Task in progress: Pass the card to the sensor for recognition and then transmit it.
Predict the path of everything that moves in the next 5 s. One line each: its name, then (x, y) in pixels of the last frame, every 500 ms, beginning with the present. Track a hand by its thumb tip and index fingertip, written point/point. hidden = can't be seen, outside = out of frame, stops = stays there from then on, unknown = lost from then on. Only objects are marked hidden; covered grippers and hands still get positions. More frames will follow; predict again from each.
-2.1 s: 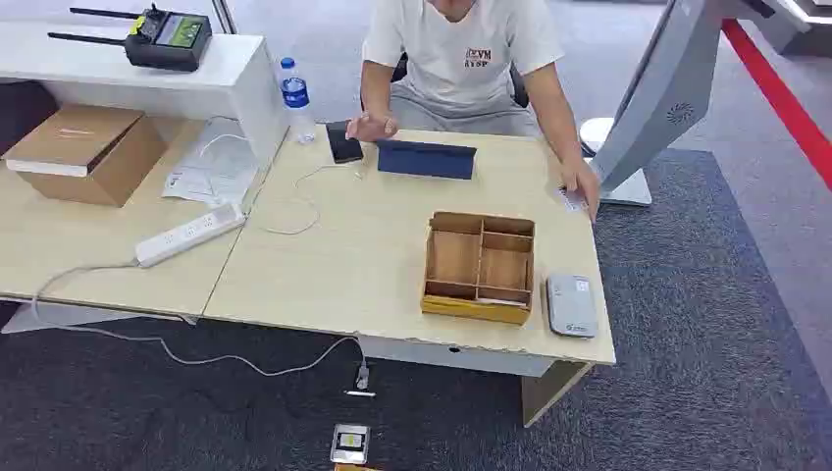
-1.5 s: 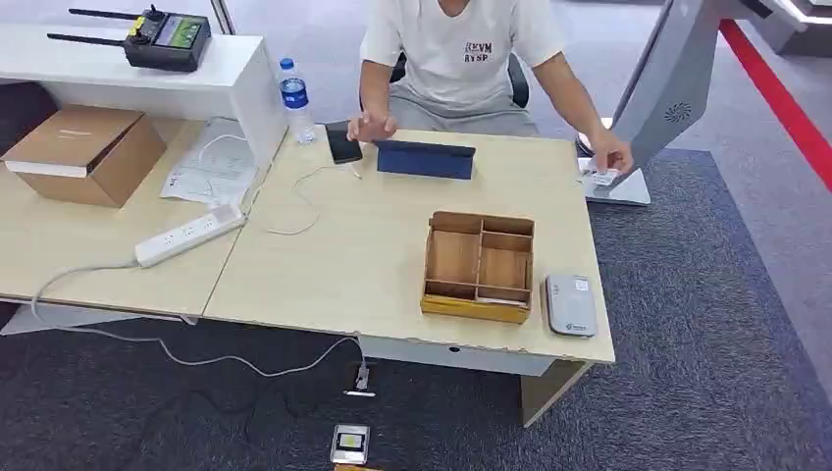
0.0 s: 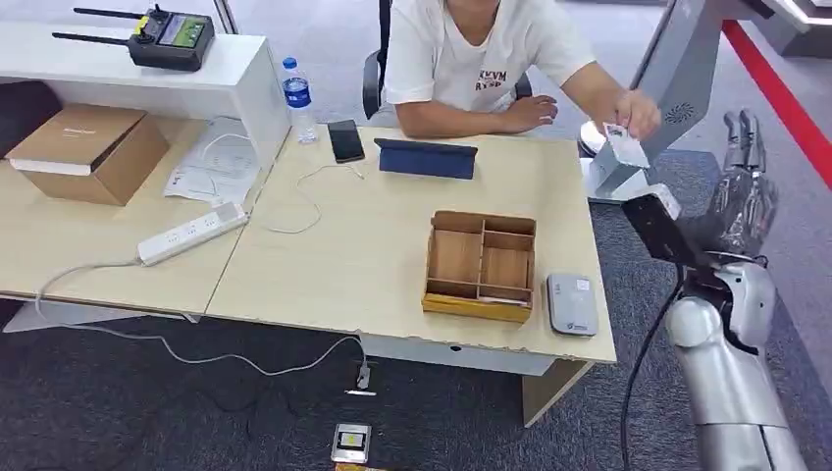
white ID card: (627, 146) (624, 150) (621, 154) (634, 167) (656, 192) (685, 258) (652, 280) (618, 281) (608, 285) (588, 291) (575, 293)
human hand on the left: (553, 104) (554, 104) (556, 104) (548, 107) (542, 111) stops
human hand on the right: (621, 126)/(632, 137) (616, 133)/(627, 141) (610, 139)/(621, 144) (573, 179)/(584, 181) (545, 214)/(555, 213) (547, 225)/(556, 223) (544, 227)/(554, 225) stops
five-fingered robot hand: (666, 212)/(729, 112) (645, 191)/(675, 119) (624, 170)/(620, 126) (631, 175)/(635, 144) (648, 193)/(657, 173) (679, 257)/(686, 243) (647, 279)/(654, 265) (612, 281)/(620, 265) (601, 286)/(609, 271) (583, 293)/(591, 278) (570, 294)/(579, 279)

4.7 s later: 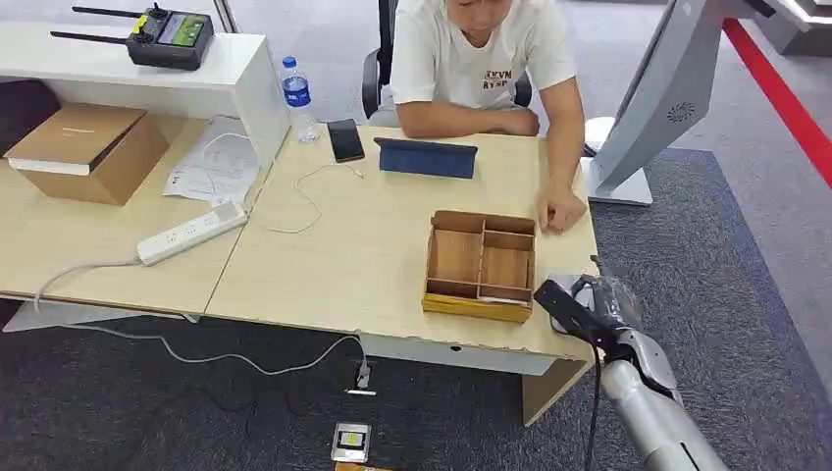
white ID card: (576, 294) (574, 293) (573, 292) (585, 286) (604, 280) (580, 298) (571, 294) (618, 196) (585, 183) (553, 170) (539, 160)
human hand on the right: (543, 228)/(553, 228) (544, 229)/(554, 231) (544, 230)/(555, 234) (554, 220)/(559, 226) (569, 201)/(561, 210) (558, 207)/(554, 216) (555, 213)/(559, 220) (560, 178)/(576, 186) (548, 172)/(562, 181) (536, 167)/(547, 177) (536, 159)/(547, 172)
five-fingered robot hand: (571, 295)/(580, 280) (569, 294)/(578, 278) (568, 292)/(576, 277) (579, 286)/(587, 271) (599, 280)/(607, 266) (572, 297)/(581, 282) (564, 294)/(573, 280) (608, 196)/(618, 182) (577, 184)/(587, 168) (546, 172)/(556, 154) (533, 174)/(555, 122)

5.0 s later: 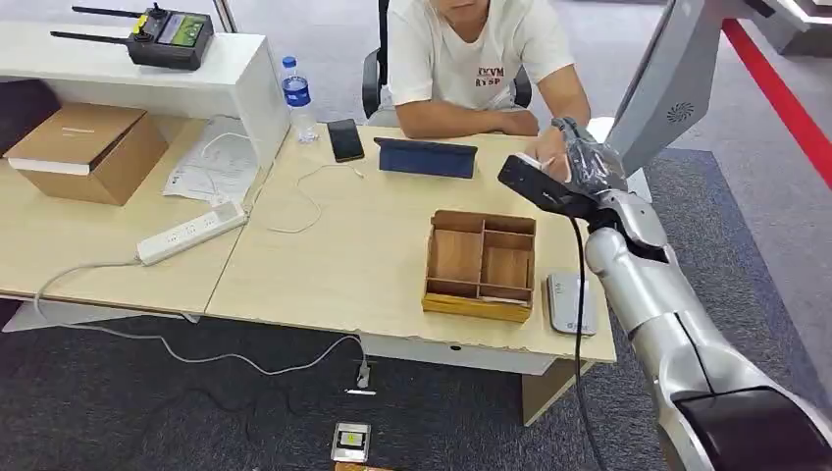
white ID card: (539, 160) (547, 173) (542, 178) stops
human hand on the right: (536, 159)/(547, 172) (550, 164)/(559, 178) (543, 180)/(556, 187) (540, 193)/(550, 200) (537, 206)/(544, 212) (534, 216)/(539, 223) stops
five-fingered robot hand: (533, 174)/(555, 122) (512, 194)/(562, 133) (594, 135)/(603, 115) (561, 199)/(573, 161) (527, 263)/(542, 207) (499, 314)/(516, 244) (493, 316)/(512, 244) (487, 319)/(507, 245) (485, 319)/(506, 245) (483, 300)/(502, 226) (476, 267)/(490, 187)

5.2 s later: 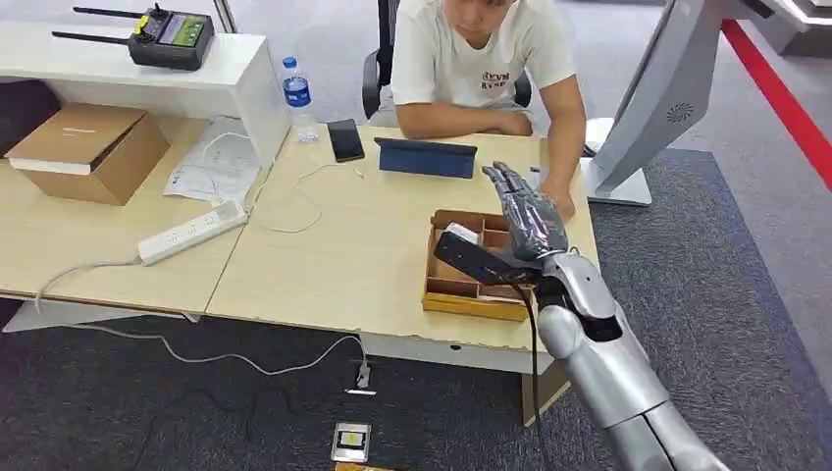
brown patterned card: (502, 301) hidden hidden (502, 301) (502, 301) (502, 301) (502, 301) (502, 301) (502, 302) (502, 303) (523, 260)
human hand on the right: (532, 216)/(539, 223) (531, 216)/(537, 223) (530, 215)/(537, 223) (530, 215)/(537, 223) (530, 215)/(537, 223) (530, 215)/(537, 223) (530, 215)/(537, 223) (530, 215)/(537, 223) (530, 216)/(537, 223) (530, 216)/(537, 223) (529, 189)/(537, 199)
five-fingered robot hand: (473, 252)/(485, 169) (481, 280)/(489, 205) (484, 302)/(490, 229) (491, 313)/(500, 240) (496, 316)/(513, 246) (501, 317)/(520, 251) (497, 317)/(512, 251) (494, 315)/(504, 258) (493, 313)/(498, 280) (493, 312)/(495, 293) (512, 268)/(510, 246)

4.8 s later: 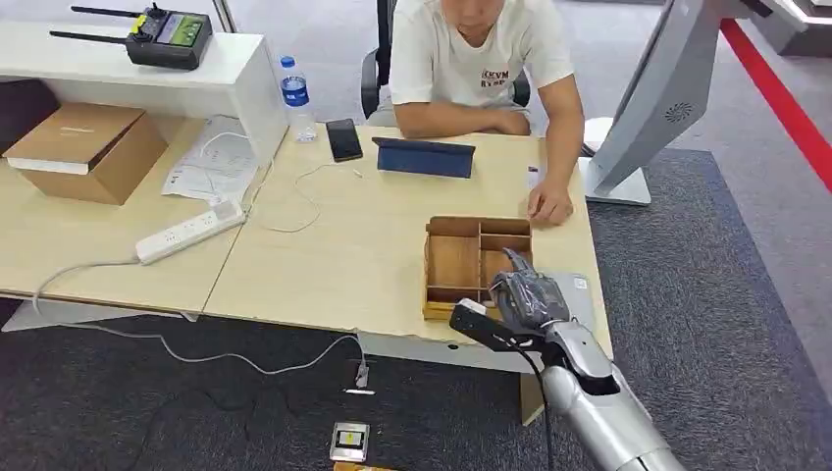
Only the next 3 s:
brown patterned card: (502, 301) (554, 200) (539, 178) (525, 156) (511, 134) (488, 167) (475, 187)
human hand on the right: (530, 215)/(537, 221) (526, 150)/(538, 165) (521, 144)/(532, 158) (516, 137)/(525, 151) (511, 131)/(519, 144) (488, 175)/(497, 188) (479, 204)/(485, 215)
five-fingered robot hand: (491, 308)/(494, 289) (542, 208)/(534, 181) (528, 186)/(525, 160) (514, 163)/(516, 138) (501, 140)/(507, 117) (491, 142)/(502, 93) (502, 116)/(510, 71)

